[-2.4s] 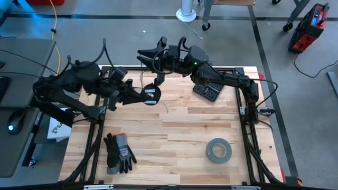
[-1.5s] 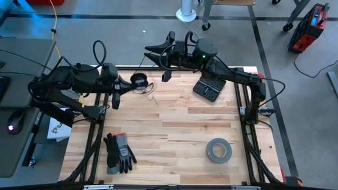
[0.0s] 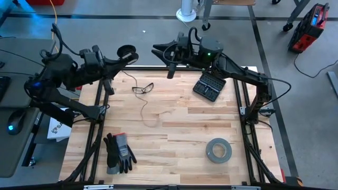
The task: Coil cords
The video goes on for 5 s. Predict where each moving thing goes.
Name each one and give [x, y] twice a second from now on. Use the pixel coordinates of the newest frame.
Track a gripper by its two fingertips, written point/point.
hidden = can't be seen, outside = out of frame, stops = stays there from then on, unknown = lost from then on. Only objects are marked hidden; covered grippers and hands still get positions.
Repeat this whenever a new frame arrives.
black wire spool: [128, 54] [132, 53] [134, 52] [135, 51] [138, 61] [135, 65] [128, 58] [121, 45] [114, 35] [118, 34] [118, 33]
thin black cord: [140, 96] [135, 99] [133, 100] [137, 99] [143, 97] [154, 89] [151, 87] [139, 78] [140, 72] [142, 74] [139, 73]
robot's left gripper: [126, 62]/[126, 62] [128, 59]/[128, 59] [134, 60]/[134, 60] [134, 59]/[134, 59] [135, 66]/[135, 66] [133, 71]/[133, 71] [128, 69]/[128, 69] [121, 56]/[121, 56] [116, 44]/[116, 44] [120, 44]/[120, 44] [119, 43]/[119, 43]
robot's right gripper: [152, 50]/[153, 46] [144, 82]/[144, 77] [139, 80]/[139, 75] [137, 85]/[137, 80] [142, 79]/[142, 79] [151, 65]/[151, 65] [153, 63]/[153, 63] [149, 68]/[149, 68] [143, 76]/[144, 67] [139, 75]/[141, 66] [140, 70]/[141, 68]

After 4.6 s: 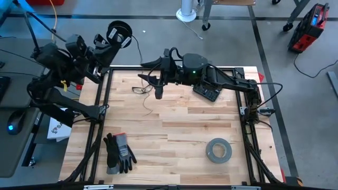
black wire spool: [119, 34] [118, 33] [117, 33] [117, 33] [118, 34] [116, 33] [114, 31] [113, 30] [112, 28] [115, 31] [119, 34]
robot's left gripper: [120, 44]/[120, 44] [119, 43]/[119, 43] [119, 42]/[119, 42] [119, 42]/[119, 42] [120, 43]/[120, 43] [118, 42]/[118, 42] [117, 40]/[117, 41] [118, 40]/[118, 41] [115, 38]/[115, 38] [126, 46]/[126, 46] [126, 46]/[126, 46]
robot's right gripper: [139, 74]/[141, 65] [140, 69]/[141, 68] [139, 74]/[141, 67] [139, 77]/[141, 70] [139, 72]/[141, 65] [138, 71]/[140, 65] [139, 70]/[141, 65] [137, 71]/[139, 66] [136, 72]/[136, 72] [128, 76]/[128, 76] [128, 81]/[128, 76]

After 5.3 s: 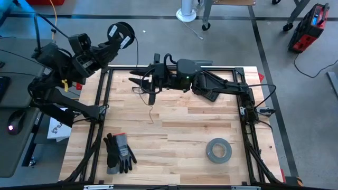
black wire spool: [121, 35] [117, 34] [114, 32] [113, 32] [121, 36] [134, 43] [144, 51] [142, 62] [140, 73] [138, 74] [135, 60]
thin black cord: [141, 81] [140, 77] [138, 73] [139, 71] [138, 74] [136, 80] [136, 84] [139, 84] [142, 84] [146, 86] [151, 77]
robot's left gripper: [122, 44]/[122, 44] [114, 41]/[114, 41] [114, 41]/[114, 41] [114, 41]/[114, 41] [114, 41]/[114, 41] [132, 48]/[132, 48] [144, 56]/[144, 56] [144, 68]/[144, 68] [133, 80]/[133, 80] [134, 82]/[134, 82] [132, 67]/[132, 67]
robot's right gripper: [129, 78]/[130, 73] [136, 67]/[137, 62] [136, 65]/[137, 60] [135, 70]/[136, 65] [136, 66]/[136, 65] [133, 70]/[133, 70] [133, 65]/[133, 65] [135, 58]/[135, 58] [136, 56]/[136, 56] [140, 59]/[140, 59] [146, 59]/[146, 59]

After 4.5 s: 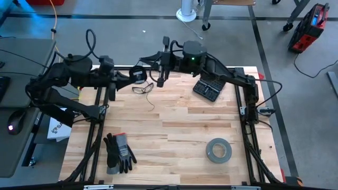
black wire spool: [138, 74] [135, 60] [133, 64] [131, 61] [129, 57] [128, 56] [128, 55] [131, 56] [140, 59] [142, 68] [135, 83]
thin black cord: [146, 86] [151, 77] [149, 87] [147, 86] [146, 85] [144, 84] [145, 80] [141, 82] [132, 87] [136, 93] [141, 89]
robot's left gripper: [134, 82]/[134, 82] [132, 67]/[132, 67] [131, 70]/[131, 70] [128, 66]/[128, 67] [127, 64]/[127, 64] [127, 65]/[127, 65] [127, 65]/[127, 65] [129, 59]/[129, 59] [138, 63]/[138, 63] [139, 74]/[139, 74] [131, 89]/[131, 89]
robot's right gripper: [140, 59]/[140, 59] [146, 59]/[146, 59] [148, 61]/[149, 57] [149, 75]/[149, 70] [147, 68]/[148, 62] [145, 69]/[146, 63] [144, 72]/[145, 66] [139, 72]/[139, 72] [132, 72]/[132, 72] [133, 64]/[133, 64] [137, 52]/[137, 52]

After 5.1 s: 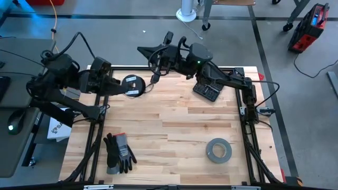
black wire spool: [133, 86] [127, 77] [120, 63] [124, 63] stops
thin black cord: [142, 87] [152, 112] [138, 73] [143, 95] [146, 84] [143, 85] [146, 89] [145, 87] [144, 84] [144, 89] [145, 91]
robot's left gripper: [129, 90]/[129, 90] [123, 83]/[123, 83] [118, 70]/[118, 71] [121, 70]/[121, 70] [125, 71]/[125, 71] [123, 69]/[123, 69] [122, 68]/[122, 68] [122, 70]/[122, 70] stops
robot's right gripper: [138, 50]/[138, 50] [153, 65]/[153, 65] [152, 85]/[153, 78] [144, 90]/[143, 81] [145, 94]/[143, 87] [143, 90]/[142, 86] [143, 90]/[143, 89] [144, 82]/[144, 76] [145, 86]/[144, 82] [143, 88]/[142, 84] [143, 90]/[142, 86]

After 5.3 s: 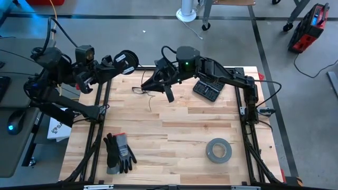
black wire spool: [126, 62] [138, 63] [138, 62] [141, 63] [141, 64] [139, 65] [136, 64] [133, 60] [129, 56] [128, 51] [130, 47]
thin black cord: [144, 89] [135, 92] [134, 85] [132, 85] [132, 82] [134, 78] [134, 77] [133, 80] [132, 83] [131, 87] [131, 89]
robot's left gripper: [124, 70]/[124, 70] [134, 69]/[134, 69] [134, 69]/[134, 69] [138, 70]/[138, 70] [139, 74]/[139, 74] [133, 73]/[133, 73] [131, 65]/[131, 65] [128, 66]/[128, 66] [127, 66]/[127, 66] [124, 55]/[124, 55] [132, 59]/[132, 58]
robot's right gripper: [142, 90]/[142, 87] [130, 87]/[130, 87] [128, 83]/[128, 83] [128, 80]/[128, 80] [126, 77]/[126, 77] [128, 69]/[128, 69] [127, 74]/[127, 74] [127, 77]/[127, 77] [126, 83]/[126, 83] [126, 89]/[126, 89] [125, 90]/[125, 90]

